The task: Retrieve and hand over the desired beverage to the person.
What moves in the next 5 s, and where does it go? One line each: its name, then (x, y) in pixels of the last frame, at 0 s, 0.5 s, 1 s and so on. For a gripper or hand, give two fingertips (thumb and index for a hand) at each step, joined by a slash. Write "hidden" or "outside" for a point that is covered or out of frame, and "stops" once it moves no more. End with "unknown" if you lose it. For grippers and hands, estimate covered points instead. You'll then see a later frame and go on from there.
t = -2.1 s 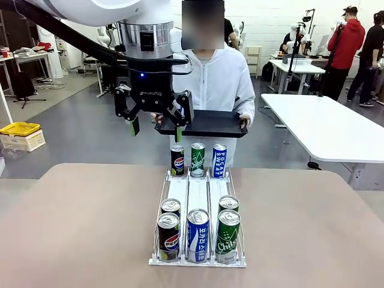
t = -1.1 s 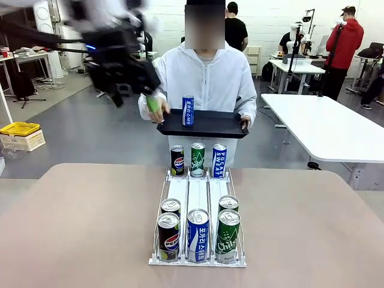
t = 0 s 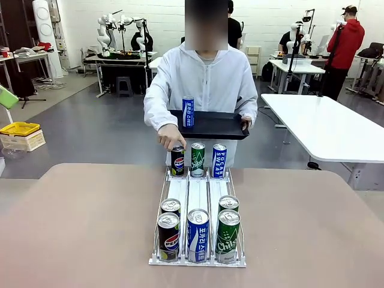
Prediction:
black serving tray: (203, 125) (204, 126) (204, 126) (204, 126) (205, 126) (204, 126) (204, 126) (203, 127) (199, 127) stops
blue Pocari Sweat can: (188, 112) (188, 113) (189, 113) (189, 113) (190, 112) (189, 113) (189, 113) (188, 113) (184, 114) stops
black Pepsi can: (178, 161) (176, 152) (176, 113) (176, 113) (177, 113) (179, 139) (179, 158) (178, 161) stops
hand on the left: (179, 145)/(185, 148) (178, 136)/(184, 140) (175, 95)/(183, 96) (175, 94)/(184, 96) (176, 94)/(185, 96) (180, 121)/(187, 125) (180, 141)/(186, 145) (168, 125)/(163, 135) (159, 120)/(156, 130) (152, 119)/(154, 128) outside
hand on the right: (246, 121)/(243, 129) (247, 121)/(244, 130) (247, 121)/(244, 131) (247, 121)/(244, 131) (247, 121)/(244, 130) (247, 121)/(243, 130) (247, 122)/(243, 131) (246, 122)/(243, 131) (242, 122)/(239, 131) stops
robot's left gripper: (15, 106)/(14, 102) (16, 106)/(14, 103) (16, 106)/(14, 103) (16, 106)/(14, 103) (16, 106)/(14, 103) (16, 106)/(14, 103) (16, 106)/(14, 103) (16, 106)/(14, 103) (16, 106)/(14, 103) (47, 123)/(42, 116) (147, 176)/(119, 164)

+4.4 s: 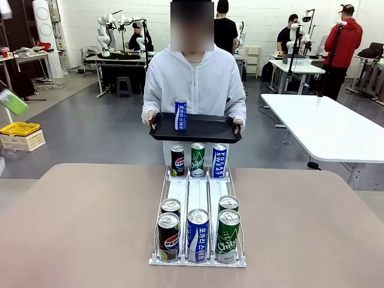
black serving tray: (196, 128) (196, 128) (198, 127) (200, 126) (201, 125) stops
blue Pocari Sweat can: (181, 115) (181, 115) (182, 114) (184, 112) (186, 111) stops
hand on the right: (239, 123)/(235, 132) (240, 122)/(236, 131) (241, 121)/(238, 130) (243, 120)/(240, 129) stops
robot's left gripper: (27, 114)/(25, 108) (136, 169)/(110, 156) (171, 177)/(138, 172) (171, 174)/(138, 168) (171, 174)/(138, 168) (180, 184)/(145, 181) (180, 205)/(144, 207) (185, 213)/(149, 213) (182, 217)/(148, 213) (182, 219)/(149, 215) (181, 221)/(147, 218)

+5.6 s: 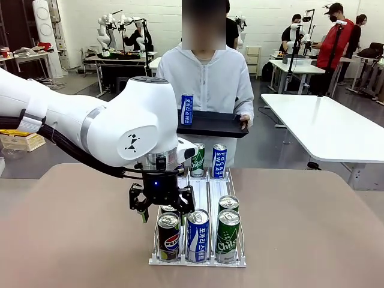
black serving tray: (203, 124) (203, 124) (203, 124) (203, 124) (203, 124) (203, 123) (202, 121) (200, 123) (193, 139) (190, 147) (187, 150)
black Pepsi can: (169, 237) (169, 237) (169, 237) (168, 236) (167, 236) (165, 215) (162, 167) (166, 138) (167, 138) stops
black Pepsi can: (171, 221) (171, 221) (171, 221) (171, 221) (171, 221) (170, 227) (169, 237) stops
hand on the left: outside outside outside outside outside outside outside (151, 108)/(151, 118) (138, 124)/(139, 138) (130, 133)/(133, 148) (126, 138)/(130, 151)
hand on the right: (245, 119)/(242, 128) (245, 119)/(242, 128) (245, 119)/(242, 128) (246, 119)/(242, 128) (246, 118)/(242, 127) (247, 117)/(246, 127) (247, 114)/(243, 125) (247, 114)/(243, 126) (251, 128)/(247, 144) (252, 135)/(248, 152) (250, 138)/(246, 155)
robot's left gripper: (183, 223)/(149, 220) (183, 225)/(149, 222) (176, 226)/(158, 225) (174, 228)/(161, 227) (172, 228)/(164, 227) (177, 206)/(154, 204) (176, 149)/(149, 148) (179, 122)/(153, 122) stops

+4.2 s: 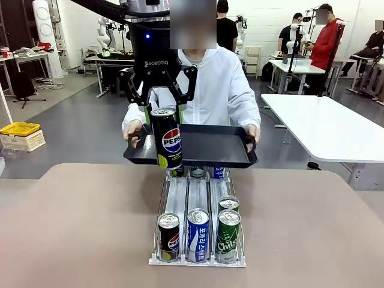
black serving tray: (191, 145) (189, 148) (186, 151) (187, 153) (188, 153) (189, 153) (190, 153) (190, 155) (201, 142) (213, 129) (243, 116)
blue Pocari Sweat can: hidden hidden (166, 134) (166, 135) (167, 135) (168, 135) (169, 135) (169, 139) (180, 126) (191, 113) (225, 103)
black Pepsi can: (167, 139) (168, 138) (170, 138) (186, 130) (202, 125) (205, 140) (206, 143) (205, 147) (215, 133) (226, 119) (256, 105)
hand on the left: (132, 131)/(134, 146) (128, 135)/(132, 149) (125, 140)/(129, 153) (125, 141)/(130, 155) (125, 141)/(130, 155) (127, 140)/(132, 154) (128, 140)/(133, 154) (128, 143)/(133, 157) (141, 131)/(145, 144) (155, 118)/(157, 132) (193, 111)/(197, 124)
hand on the right: (253, 133)/(249, 151) (251, 136)/(247, 153) (250, 139)/(246, 156) (250, 141)/(246, 158) (251, 141)/(247, 159) (253, 141)/(249, 159) (254, 142)/(250, 159) (253, 144)/(248, 162) (259, 130)/(255, 146) (265, 117)/(262, 131) (275, 101)/(280, 112)
robot's left gripper: (180, 123)/(154, 124) (180, 123)/(154, 124) (181, 123)/(156, 123) (199, 119)/(177, 117) (213, 114)/(194, 113) (215, 132)/(197, 131) (217, 134)/(197, 132) (222, 130)/(193, 128) (224, 129)/(194, 127) (222, 109)/(187, 105) (162, 112)/(132, 106)

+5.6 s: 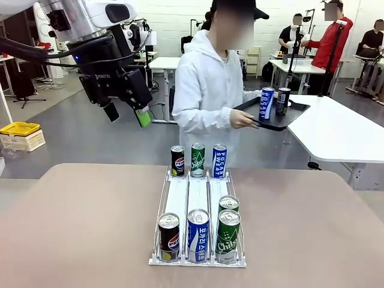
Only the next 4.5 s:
black serving tray: (271, 112) (289, 117) (307, 121) (324, 126) (333, 130) stops
blue Pocari Sweat can: (266, 104) (288, 109) (310, 115) (326, 122) (335, 125) stops
black Pepsi can: (282, 101) (296, 107) (309, 112) (323, 117) (331, 120) stops
hand on the left: (253, 116)/(259, 127) (286, 124)/(288, 133) (319, 132)/(318, 138) (339, 138)/(336, 143) (349, 141)/(347, 146) (351, 142)/(349, 147) stops
hand on the right: (275, 94)/(288, 103) (283, 100)/(290, 106) (291, 105)/(293, 110) (303, 110)/(307, 115) (311, 114)/(315, 118) stops
robot's left gripper: (146, 125)/(118, 120) (147, 124)/(119, 120) (147, 124)/(119, 120) (143, 121)/(117, 116) (59, 85)/(53, 80) outside stops

